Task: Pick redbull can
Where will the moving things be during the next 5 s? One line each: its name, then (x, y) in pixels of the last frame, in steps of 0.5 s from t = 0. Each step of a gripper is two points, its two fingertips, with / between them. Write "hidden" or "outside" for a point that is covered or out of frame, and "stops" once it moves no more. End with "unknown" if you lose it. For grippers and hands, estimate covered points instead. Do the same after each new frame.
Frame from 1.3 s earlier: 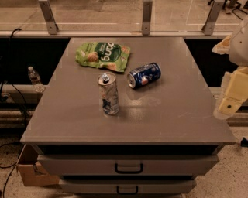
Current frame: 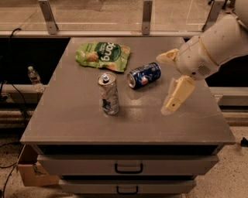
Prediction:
silver Red Bull can: (109, 94) (109, 94) (109, 94) (109, 94) (109, 94) (109, 94) (109, 94) (109, 94) (109, 94) (109, 91) (110, 84)
robot gripper: (157, 58)/(165, 112) (144, 60)/(154, 111) (139, 61)/(149, 112) (127, 63)/(139, 114) (117, 65)/(132, 114) (109, 66)/(126, 113) (102, 66)/(122, 114) (98, 71)/(115, 112) (95, 83)/(105, 105) (96, 82)/(102, 99) (99, 77)/(104, 92)

